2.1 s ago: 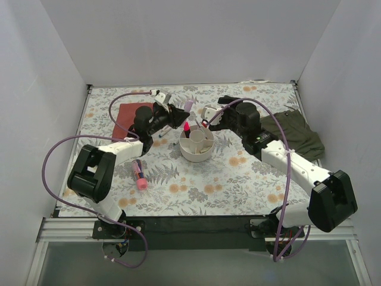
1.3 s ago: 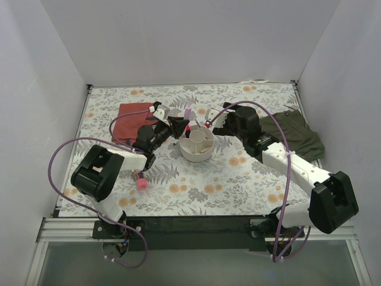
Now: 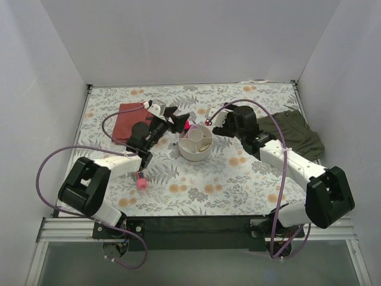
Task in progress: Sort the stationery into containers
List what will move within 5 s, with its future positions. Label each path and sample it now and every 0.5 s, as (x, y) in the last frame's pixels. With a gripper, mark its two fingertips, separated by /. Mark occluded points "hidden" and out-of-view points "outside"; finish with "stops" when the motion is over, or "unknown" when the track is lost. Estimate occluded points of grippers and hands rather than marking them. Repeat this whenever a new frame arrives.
orange-capped pen: hidden hidden (169, 123) (168, 123) (165, 123) (165, 119) (173, 115) (185, 121) (188, 129) (186, 138) (185, 145)
blue-capped white marker: (170, 127) (170, 127) (170, 127) (173, 132) (178, 138) (180, 140) stops
robot's left gripper: (177, 107)/(189, 113) (152, 86)/(164, 91) (167, 112)/(174, 116) (170, 116)/(176, 120) (173, 116)/(175, 118) (167, 121)/(168, 122) (180, 110)/(181, 111) (189, 116)/(190, 117) (191, 121)/(192, 122) (187, 123)/(193, 126) (156, 87)/(173, 92)

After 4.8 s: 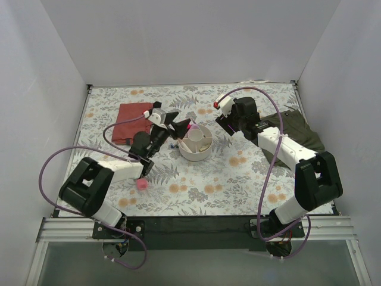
blue-capped white marker: (180, 140) hidden hidden hidden hidden (168, 153) (162, 151) (162, 151) (160, 150) (160, 121) (176, 119)
green-capped white marker: (183, 140) (183, 140) (183, 140) (183, 140) hidden (176, 150) stops
robot's left gripper: (178, 112)/(190, 118) (154, 106)/(167, 110) (161, 136)/(170, 140) (168, 143)/(176, 147) (173, 144)/(176, 145) (156, 161)/(164, 166) (162, 142)/(169, 146) (164, 142)/(170, 145) (168, 140)/(169, 141) (159, 107)/(161, 108) (180, 107)/(182, 107)
robot's right gripper: (226, 125)/(237, 114) (226, 124)/(236, 112) (228, 127)/(238, 115) (230, 129)/(240, 117) (231, 131)/(241, 119) (232, 134)/(242, 122) (232, 133)/(242, 121) stops

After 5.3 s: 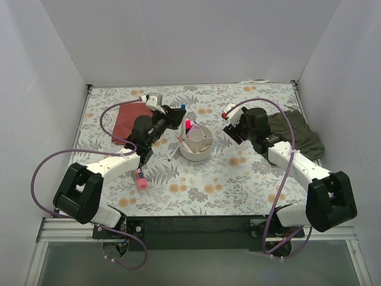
blue-capped white marker: (183, 122) (185, 131) (185, 139) (184, 144) stops
green-capped white marker: (176, 150) (176, 150) (176, 150) (176, 150) (176, 150) (176, 150) (175, 150) (170, 153) (167, 155) (166, 153) (159, 127)
robot's left gripper: (183, 109)/(185, 109) (186, 118)/(188, 119) (185, 122)/(189, 122) (174, 114)/(187, 117) (156, 129)/(168, 135) (161, 155)/(169, 160) (169, 155)/(170, 156) (158, 160)/(165, 163) (166, 144)/(172, 147) (172, 147)/(173, 148) (154, 122)/(156, 123)
robot's right gripper: (234, 132)/(244, 120) (233, 133)/(244, 121) (234, 135)/(244, 123) (234, 134)/(244, 122) (233, 131)/(243, 119) (234, 133)/(244, 120) (235, 137)/(245, 124) stops

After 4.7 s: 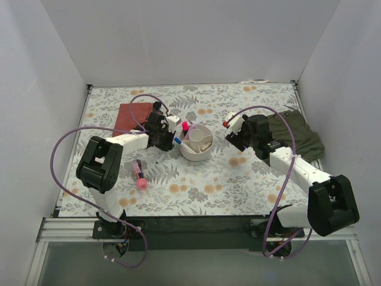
green-capped white marker: (165, 153) (159, 117) (191, 126) (195, 135) (198, 141) (199, 140) (199, 143) (199, 143) (196, 143) (193, 143) (185, 145)
robot's left gripper: (170, 147)/(171, 148) (162, 105)/(164, 105) (195, 116)/(196, 117) (198, 127)/(200, 128) (201, 134)/(202, 135) (202, 131)/(203, 132) (200, 129)/(206, 137) (158, 95)/(179, 105) (112, 122)/(135, 120) (110, 138)/(131, 136) (106, 149)/(127, 143)
robot's right gripper: (236, 140)/(246, 127) (235, 138)/(245, 125) (234, 134)/(244, 122) (234, 134)/(244, 122) (235, 139)/(244, 127) (234, 142)/(243, 131) (233, 143)/(242, 131) (228, 134)/(238, 123) (205, 136)/(211, 125) (199, 135)/(206, 123) (185, 131)/(192, 117)

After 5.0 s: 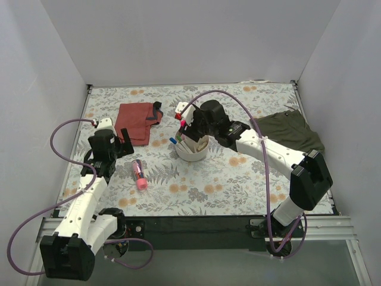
clear tube with pink cap: (139, 175) (139, 175) (139, 175) (139, 175) (138, 175) (138, 175) (139, 175) (140, 175) (150, 159) (169, 129) (188, 98)
robot's left gripper: (107, 149)/(128, 143) (76, 126)/(99, 116) (66, 126)/(91, 115) (65, 127)/(90, 115) (65, 131)/(90, 118) (69, 133)/(93, 121) (72, 134)/(96, 123) (75, 137)/(98, 126) (76, 138)/(99, 127) (79, 136)/(102, 126) (103, 135)/(124, 132)
robot's right gripper: (186, 131)/(192, 118) (147, 144)/(154, 133) (149, 186)/(141, 171) (148, 181)/(133, 175) (160, 186)/(145, 182) (152, 182)/(138, 179) (145, 183)/(131, 179) (146, 183)/(136, 181) (144, 180)/(135, 178) (147, 140)/(141, 132) (180, 99)/(183, 89)

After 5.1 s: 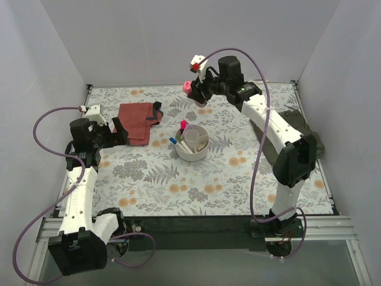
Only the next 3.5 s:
clear tube with pink cap: (195, 94) (202, 102) (209, 109) (207, 116) (196, 122) (186, 126) stops
robot's left gripper: (107, 135)/(127, 132) (116, 134)/(135, 132) (123, 128)/(141, 126) (121, 126)/(140, 126) (121, 127)/(140, 127) stops
robot's right gripper: (187, 95)/(192, 87) (206, 101)/(212, 94) (209, 105)/(215, 98) (201, 116)/(205, 108) (189, 121)/(193, 114) (180, 125)/(183, 117) (180, 124)/(183, 117) (182, 129)/(186, 122)

